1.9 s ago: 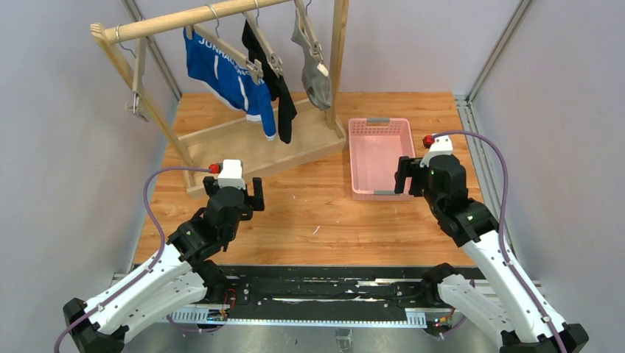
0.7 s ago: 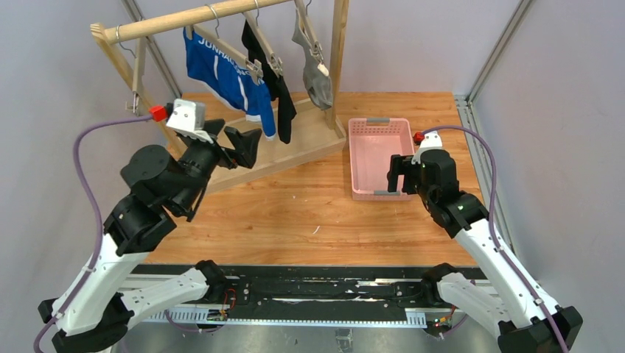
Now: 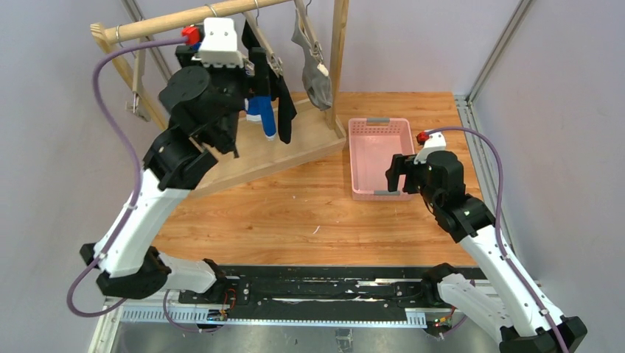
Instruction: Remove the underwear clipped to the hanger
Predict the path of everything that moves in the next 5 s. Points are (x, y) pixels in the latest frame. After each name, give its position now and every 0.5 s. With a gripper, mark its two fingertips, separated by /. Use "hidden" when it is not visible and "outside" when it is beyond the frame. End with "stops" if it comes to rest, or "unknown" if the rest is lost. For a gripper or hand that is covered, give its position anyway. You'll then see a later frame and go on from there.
blue underwear with white trim: (231, 80) (231, 80) (233, 80) (233, 78) (231, 91) (230, 91) (231, 90) (232, 91) (235, 86) (229, 89) (228, 130)
wooden clip hanger: (224, 46) (224, 46) (224, 46) (224, 47) (221, 48) (221, 48) (222, 49) (222, 50) (223, 47) (215, 53) (222, 93)
robot's left gripper: (215, 56)/(259, 57) (207, 35)/(239, 31) (215, 40)/(238, 33) (230, 42)/(250, 37) (216, 45)/(237, 40) (206, 46)/(228, 40) (212, 50)/(228, 48) (221, 49)/(222, 48) (223, 44)/(224, 44) (216, 45)/(217, 45) (218, 82)/(218, 82)
robot's right gripper: (388, 172)/(415, 169) (388, 174)/(416, 171) (386, 176)/(413, 173) (382, 177)/(408, 174) (379, 179)/(404, 175) (379, 180)/(404, 176) (380, 181)/(405, 177) (380, 182)/(404, 178) (380, 183)/(405, 179) (377, 183)/(401, 179) (373, 181)/(397, 177)

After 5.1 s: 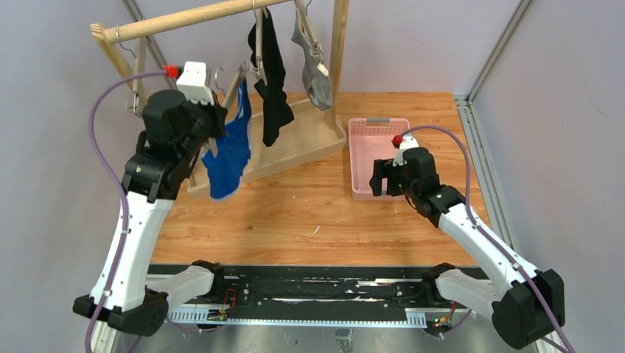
blue underwear with white trim: (228, 146) (240, 220) (254, 218) (269, 216) (281, 215) (275, 217) (268, 219) (268, 216) (277, 212) (287, 209) (290, 209)
wooden clip hanger: (226, 107) (252, 185) (264, 185) (277, 184) (288, 183) (292, 171) (296, 159) (293, 148) (299, 145) (309, 144) (311, 141)
robot's left gripper: (224, 109)/(225, 109) (250, 188)/(250, 189) (272, 193)/(272, 193) (280, 188)/(280, 188) (281, 187)/(281, 187) (281, 180)/(281, 180) (287, 164)/(287, 164) (281, 155)/(281, 155) (291, 153)/(291, 153) (299, 151)/(299, 151) (303, 149)/(303, 150)
robot's right gripper: (371, 182)/(395, 178) (348, 170)/(369, 161) (333, 181)/(335, 159) (334, 187)/(331, 164) (326, 177)/(325, 173) (326, 175)/(329, 155) (338, 163)/(349, 147) (330, 156)/(335, 142) (314, 148)/(315, 134) (311, 140)/(311, 128) (312, 135)/(311, 124)

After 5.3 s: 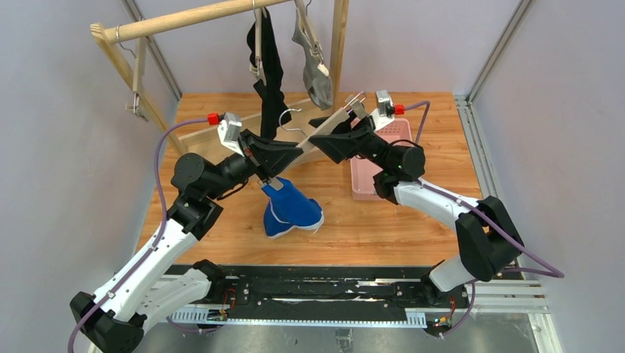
blue underwear with white trim: (291, 209) (291, 213) (294, 208) (297, 206) (300, 205) (304, 215) (306, 223) stops
wooden clip hanger: (312, 139) (309, 136) (312, 134) (315, 133) (319, 134) (322, 134) (322, 135) (321, 136) (321, 135) (318, 135) (266, 148)
robot's left gripper: (301, 147)/(301, 147) (299, 145)/(299, 145) (298, 142)/(299, 142) (294, 146)/(300, 155) (280, 153)/(290, 164) (283, 160)/(288, 165) (286, 162)/(292, 170) (294, 152)/(300, 162) (302, 160)/(302, 160) (301, 162)/(302, 162) (255, 168)/(256, 168)
robot's right gripper: (310, 136)/(309, 121) (306, 138)/(307, 121) (306, 124)/(306, 122) (306, 129)/(306, 127) (310, 130)/(310, 128) (315, 132)/(315, 129) (316, 131)/(316, 129) (315, 133)/(315, 131) (314, 133)/(314, 130) (313, 142)/(311, 123) (297, 176)/(309, 157)

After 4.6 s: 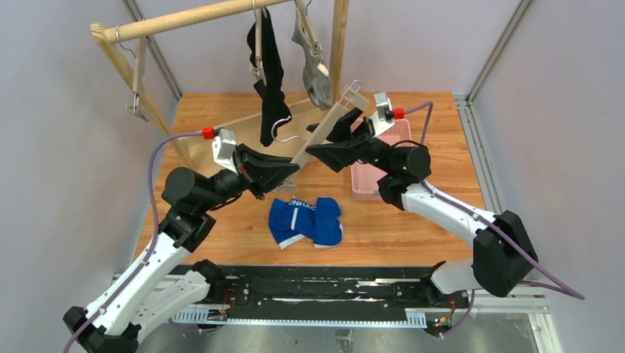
blue underwear with white trim: (306, 222) (306, 222) (306, 222) (302, 222) (310, 211) (350, 168) (378, 148) (383, 148) (389, 150) (391, 152) (388, 155)
wooden clip hanger: (316, 136) (253, 151) (225, 169) (215, 160) (209, 124) (205, 95) (195, 76) (189, 65) (182, 55) (173, 55) (165, 57)
robot's left gripper: (298, 163)/(298, 164) (244, 176)/(244, 176) (220, 191)/(220, 191) (206, 184)/(206, 184) (215, 149)/(215, 149) (210, 118)/(211, 118) (192, 96)/(192, 96) (190, 79)/(190, 79) (181, 73)/(181, 73) (176, 63)/(177, 63) (169, 66)/(173, 66)
robot's right gripper: (307, 146)/(307, 127) (302, 191)/(316, 173) (315, 226)/(327, 208) (317, 220)/(320, 215) (321, 205)/(322, 204) (358, 155)/(359, 154) (394, 133)/(396, 132) (394, 137)/(395, 136) (405, 137)/(407, 136) (406, 142)/(408, 142) (399, 150)/(405, 149)

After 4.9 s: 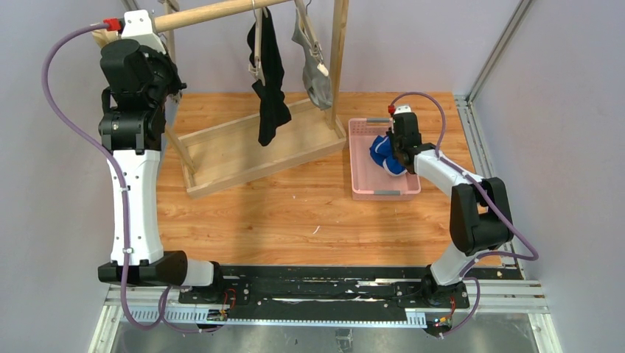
black underwear: (270, 79) (270, 79) (270, 79) (270, 79) (270, 79) (270, 77) (269, 74) (272, 69) (272, 66) (266, 77) (260, 114)
wooden clip hanger: (258, 42) (258, 42) (258, 42) (258, 42) (258, 42) (257, 41) (256, 40) (256, 39) (253, 38) (248, 49) (246, 87)
robot's left gripper: (170, 66)/(173, 65) (151, 70)/(166, 67) (139, 75)/(169, 70) (154, 45)/(188, 46) (230, 31)/(256, 34) (240, 33)/(265, 37) (245, 42)/(262, 44) (254, 45)/(255, 45) (253, 43)/(254, 43) (242, 46)/(242, 46) (240, 102)/(240, 102)
robot's right gripper: (400, 149)/(405, 148) (384, 152)/(396, 150) (379, 146)/(399, 141) (382, 133)/(405, 127) (377, 141)/(402, 133) (374, 144)/(399, 136) (372, 147)/(398, 139) (372, 149)/(397, 141) (372, 150)/(397, 142) stops

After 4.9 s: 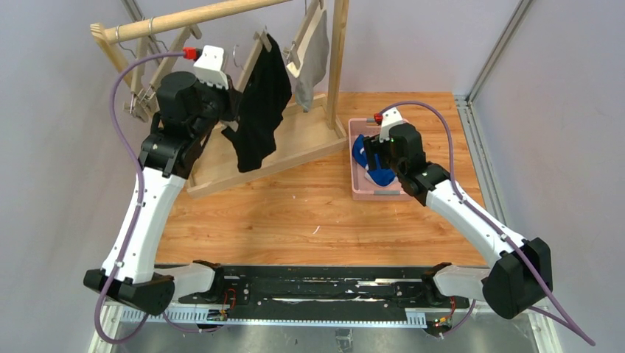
black underwear: (260, 105) (264, 175) (276, 209) (288, 214) (287, 210) (281, 213) (271, 219) (262, 225) (260, 223) (271, 218) (289, 213)
wooden clip hanger: (244, 79) (257, 146) (271, 179) (281, 185) (281, 182) (281, 179) (282, 177) (282, 174) (284, 166) (290, 153) (302, 140)
robot's left gripper: (240, 92)/(240, 92) (246, 168)/(247, 168) (259, 192)/(260, 192) (266, 195)/(266, 196) (266, 191)/(266, 191) (267, 188)/(267, 188) (268, 185)/(268, 186) (268, 185)/(268, 186) (268, 180)/(269, 181) (272, 167)/(273, 167) (290, 157)/(290, 157)
robot's right gripper: (370, 153)/(394, 144) (354, 154)/(377, 142) (335, 161)/(341, 137) (334, 166)/(328, 144) (326, 167)/(320, 148) (323, 164)/(318, 150) (320, 166)/(315, 152) (319, 162)/(317, 156) (323, 153)/(324, 137) (336, 159)/(349, 142) (329, 142)/(335, 126)

